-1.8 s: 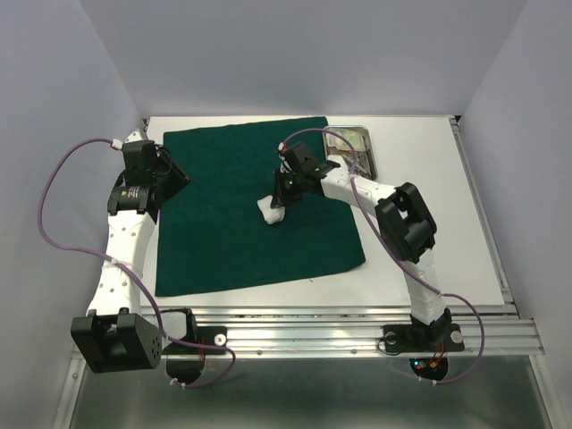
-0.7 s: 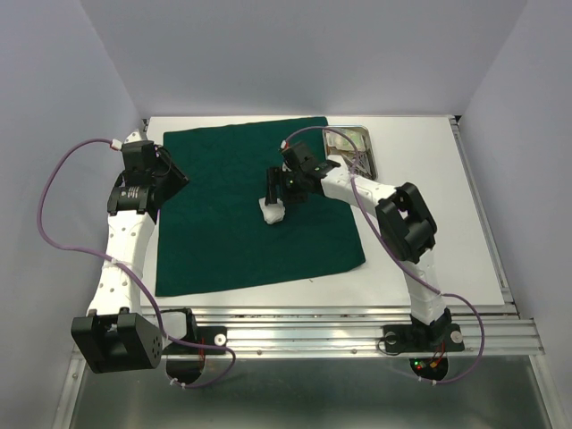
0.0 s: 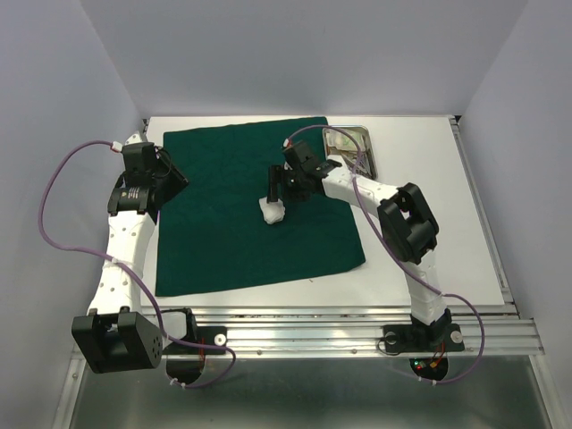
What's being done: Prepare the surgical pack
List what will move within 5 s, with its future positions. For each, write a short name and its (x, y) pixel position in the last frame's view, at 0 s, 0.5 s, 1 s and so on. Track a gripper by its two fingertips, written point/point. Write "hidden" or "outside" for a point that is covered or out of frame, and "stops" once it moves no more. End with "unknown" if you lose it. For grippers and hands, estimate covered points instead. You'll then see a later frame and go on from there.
white gauze pad: (272, 210) (272, 210) (271, 210) (271, 209) (275, 204) (292, 183) (320, 169) (338, 166) (356, 162) stops
right gripper: (269, 200)/(289, 201) (270, 208)/(290, 210) (270, 212)/(287, 213) (271, 211)/(281, 213) (276, 206)/(279, 209) (292, 186)/(296, 189) (319, 172)/(323, 174) (336, 168)/(340, 170) (354, 163)/(358, 166) (362, 155)/(368, 159) (364, 154)/(370, 158)

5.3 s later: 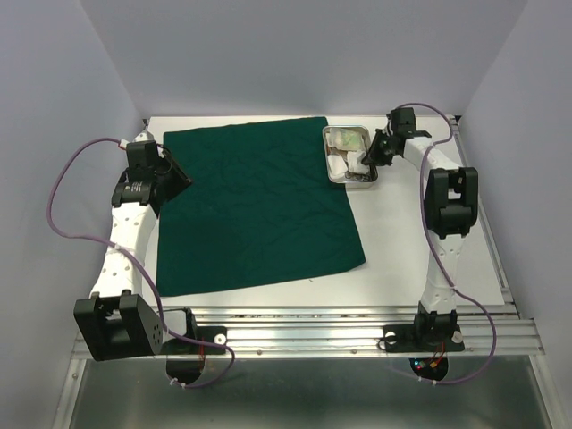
right gripper: (362, 161)/(366, 164) (363, 153)/(367, 156) (357, 153)/(360, 155) (352, 148)/(356, 150) (353, 147)/(357, 149) (356, 147)/(360, 150) (359, 147)/(362, 150) (361, 148)/(365, 150) (364, 148)/(368, 151) (366, 148)/(371, 151) (369, 148)/(373, 151)

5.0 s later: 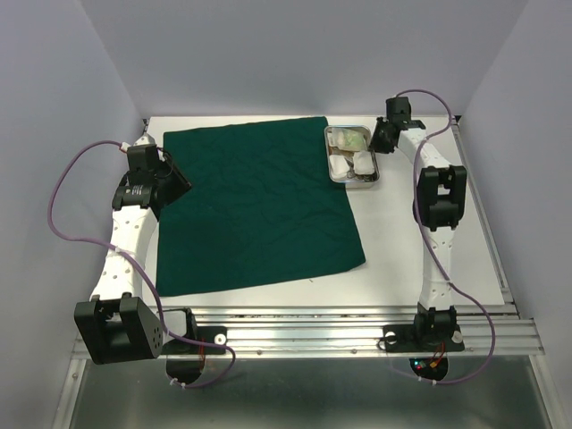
white gauze pad: (363, 163) (352, 163) (340, 180) (310, 203) (287, 218) (277, 223) (277, 223) (277, 223) (278, 222) hidden hidden
metal tray with supplies: (351, 156) (343, 156) (331, 172) (302, 194) (279, 207) (269, 212) stops
dark green surgical drape: (254, 206) (254, 206) (254, 206) (253, 206) (252, 206) (252, 206) (252, 206) (252, 206) (251, 206) (245, 203) (237, 199)
left gripper: (192, 186)/(181, 194) (192, 186)/(181, 194) (192, 186)/(181, 194) (193, 186)/(182, 194) (195, 187)/(184, 195) (202, 194)/(192, 202) (212, 211)/(203, 219) (221, 228)/(215, 236) (231, 229)/(226, 237) (229, 220)/(223, 228) (221, 212)/(215, 220)
right gripper: (369, 148)/(374, 151) (365, 153)/(369, 156) (353, 170)/(358, 173) (325, 193)/(331, 197) (303, 206)/(314, 212) (302, 217)/(316, 224) (325, 234)/(335, 240) (348, 251)/(353, 256) (353, 250)/(357, 254) (325, 224)/(329, 228) (284, 194)/(288, 197)

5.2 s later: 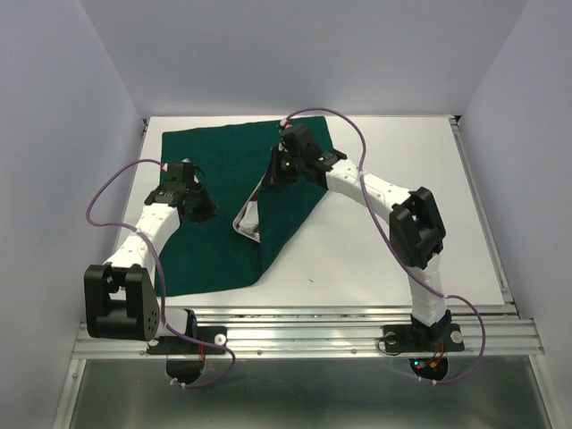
left gripper: (218, 209)/(212, 217) (223, 198)/(213, 208) (231, 188)/(217, 198) (251, 189)/(240, 197) (249, 188)/(242, 193) (248, 187)/(244, 189) (245, 188)/(241, 191) (244, 190)/(241, 194) (245, 193)/(241, 197) (245, 194)/(241, 197) (253, 198)/(250, 201)
right gripper: (267, 182)/(272, 185) (255, 182)/(267, 186) (248, 183)/(266, 188) (315, 161)/(336, 169) (313, 164)/(334, 172) (311, 168)/(332, 175) (317, 144)/(335, 151) (319, 137)/(335, 144) (320, 141)/(332, 147) (329, 151)/(334, 155) (343, 153)/(347, 156)

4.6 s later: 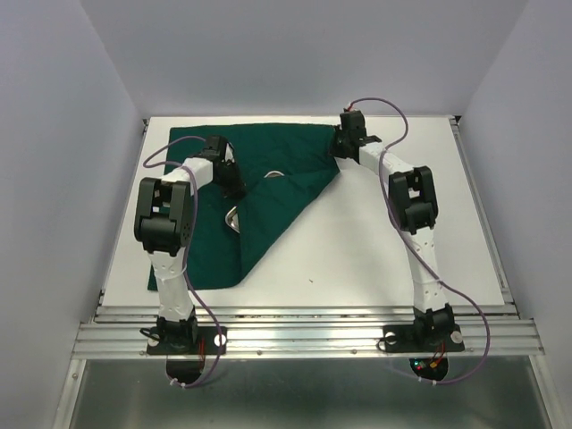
metal tray with supplies: (265, 206) (274, 215) stops
dark green surgical drape: (234, 197) (245, 199) (245, 199) (245, 199) (245, 199) (245, 199) (245, 199) (245, 199) (243, 200) (237, 206) (232, 211)
left gripper: (245, 194)/(241, 198) (256, 198)/(252, 202) stops
right gripper: (331, 153)/(335, 156) (346, 153)/(350, 156) (338, 149)/(353, 156) (328, 184)/(335, 189) (328, 193)/(334, 197) (333, 189)/(339, 194) (338, 183)/(346, 186) (340, 155)/(351, 160) (336, 156)/(341, 159) (301, 163)/(306, 166) (272, 173)/(277, 176)

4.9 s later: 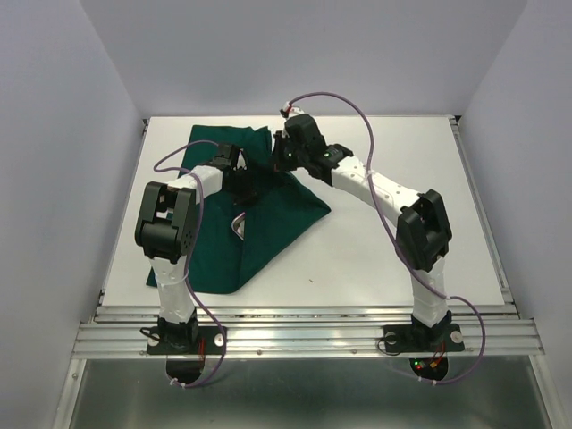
left gripper: (256, 198)/(252, 201) (256, 198)/(252, 201) (255, 198)/(251, 201) (243, 195)/(238, 199) (222, 189)/(217, 193) (218, 175)/(198, 189) (229, 201)/(211, 216) (228, 209)/(218, 217) (228, 211)/(223, 215) (228, 211)/(224, 214) (227, 219)/(223, 223)
right gripper: (273, 168)/(278, 171) (268, 194)/(273, 197) (268, 199)/(273, 202) (267, 201)/(272, 204) (265, 205)/(270, 208) (248, 219)/(265, 221) (313, 177)/(327, 183) (318, 194)/(327, 199) (317, 204)/(323, 207) (309, 208)/(315, 211) (307, 218)/(314, 221)

